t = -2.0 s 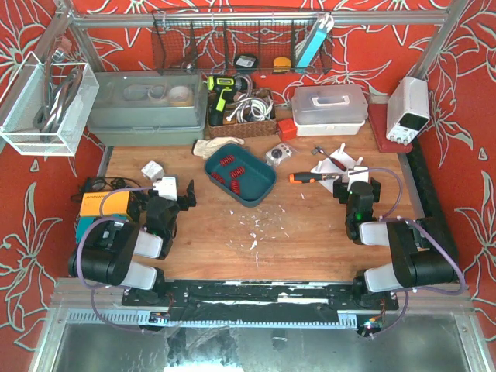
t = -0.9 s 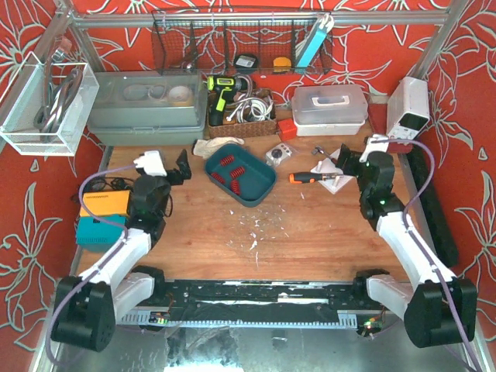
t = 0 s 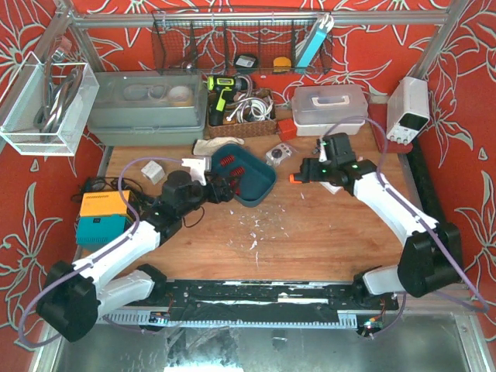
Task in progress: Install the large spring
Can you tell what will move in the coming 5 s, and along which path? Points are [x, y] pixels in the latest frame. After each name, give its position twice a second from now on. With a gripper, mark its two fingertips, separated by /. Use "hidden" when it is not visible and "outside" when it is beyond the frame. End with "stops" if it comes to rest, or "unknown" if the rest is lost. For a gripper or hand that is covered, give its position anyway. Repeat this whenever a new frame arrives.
orange and black screwdriver: [312, 177] [312, 177] [312, 177] [312, 177] [312, 177] [313, 171] hidden [346, 178] [357, 194] [361, 200] [360, 201]
left gripper: [219, 175]/[237, 184] [216, 184]/[239, 197] [209, 182]/[233, 194] [206, 181]/[231, 192] [206, 181]/[230, 191] [203, 181]/[229, 190] [203, 181]/[229, 189] [209, 183]/[233, 194] [218, 186]/[243, 201] stops
right gripper: [295, 177]/[305, 162] [296, 183]/[305, 171] [302, 186]/[305, 170] [305, 185]/[306, 171] [306, 183]/[307, 173] [307, 175]/[309, 166] [310, 165]/[317, 158] [338, 171]/[348, 169] [353, 185]/[363, 188] [358, 190]/[370, 195] [356, 188]/[373, 195]

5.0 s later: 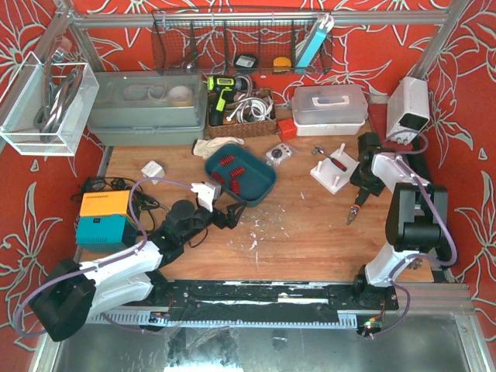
red-handled ratchet wrench: [330, 158] [330, 158] [330, 158] [330, 158] [330, 158] [330, 158] [330, 159] [334, 151] [343, 160] [350, 182] [344, 208]
right gripper: [356, 188]/[373, 195] [347, 160]/[365, 163] [337, 151]/[353, 151] [325, 151]/[336, 143] [318, 152]/[326, 144] [317, 153]/[325, 146] [320, 155]/[325, 150] [324, 146]/[330, 142] [334, 153]/[340, 150] [347, 173]/[353, 173] [344, 198]/[350, 201]

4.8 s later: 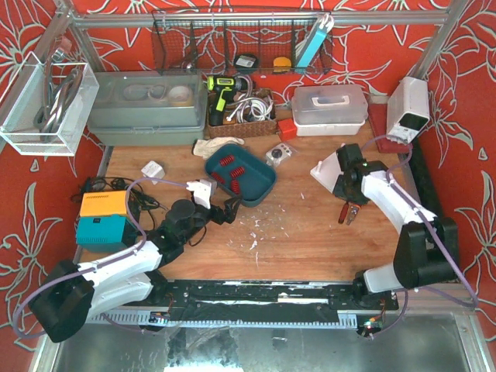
red-handled ratchet wrench: [347, 205] [339, 211] stops
left gripper: [215, 181]/[242, 195] [215, 181]/[242, 195] [216, 181]/[242, 196] [219, 178]/[240, 190] [225, 168]/[241, 177] [231, 160]/[242, 165] [232, 165]/[240, 172] [232, 169]/[238, 177] [233, 170]/[238, 177] [235, 170]/[239, 177] [253, 181]/[258, 189]
right gripper: [346, 196]/[353, 198] [341, 202]/[347, 205] [336, 196]/[349, 202] [326, 204]/[331, 195] [314, 204]/[314, 189] [303, 199]/[301, 184] [304, 201]/[301, 186] [303, 201]/[299, 186] [301, 201]/[298, 187] stops

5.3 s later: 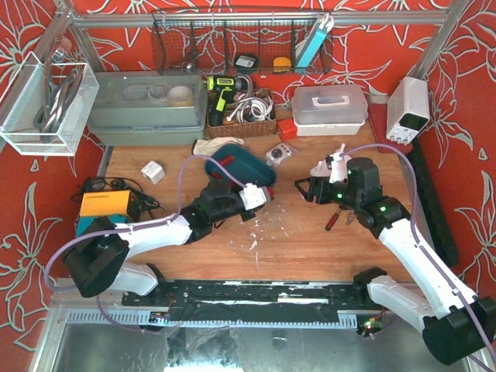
large red spring: [268, 192] [277, 199] [284, 201] [288, 197] [300, 188] [312, 177] hidden hidden hidden hidden hidden
left gripper: [264, 188]/[270, 197] [274, 195]/[277, 204] [280, 197]/[282, 206] [270, 192]/[278, 208] [252, 187]/[270, 205] [235, 189]/[257, 204] [224, 200]/[249, 210] [228, 198]/[254, 210] stops
right gripper: [301, 196]/[295, 182] [284, 203]/[281, 194] [283, 206]/[281, 195] [287, 202]/[286, 193] [300, 192]/[297, 185] [319, 176]/[318, 168] [334, 162]/[336, 155] [337, 142]/[344, 140] stops

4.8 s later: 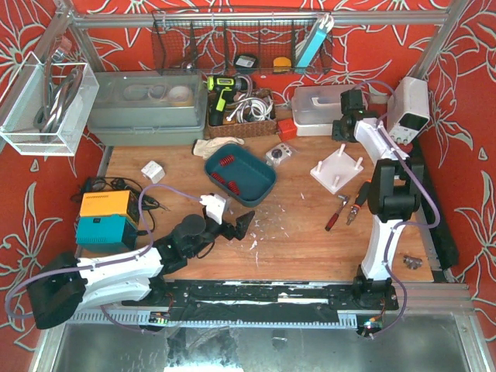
left gripper: [229, 199]/[255, 211] [232, 200]/[257, 214] [232, 200]/[257, 214] [230, 198]/[255, 211] [226, 192]/[250, 202] [222, 172]/[240, 182] [224, 155]/[239, 162] [222, 157]/[234, 167] [223, 157]/[231, 167] stops
right gripper: [336, 138]/[346, 138] [339, 139]/[347, 139] [337, 144]/[346, 144] [337, 148]/[350, 149] [334, 156]/[347, 156] [313, 176]/[314, 166] [304, 184]/[298, 168] stops

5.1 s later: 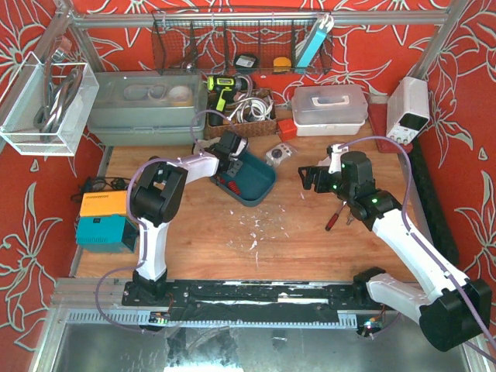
large red spring: hidden hidden [245, 167] [261, 185] [270, 190] [274, 188] [284, 180] [295, 171] hidden hidden hidden
left gripper: [224, 157]/[229, 165] [225, 162]/[230, 170] [241, 164]/[247, 170] [257, 181]/[263, 189] [266, 187]/[271, 195] [268, 184]/[276, 195] [259, 183]/[273, 197] [247, 188]/[266, 205] [244, 194]/[264, 211] stops
right gripper: [304, 184]/[298, 168] [304, 184]/[298, 168] [302, 184]/[297, 169] [294, 183]/[287, 169] [278, 194]/[273, 184] [274, 192]/[271, 184] [283, 184]/[280, 176] [308, 172]/[306, 162] [340, 160]/[344, 153] [353, 155]/[362, 155] [355, 156]/[363, 156]

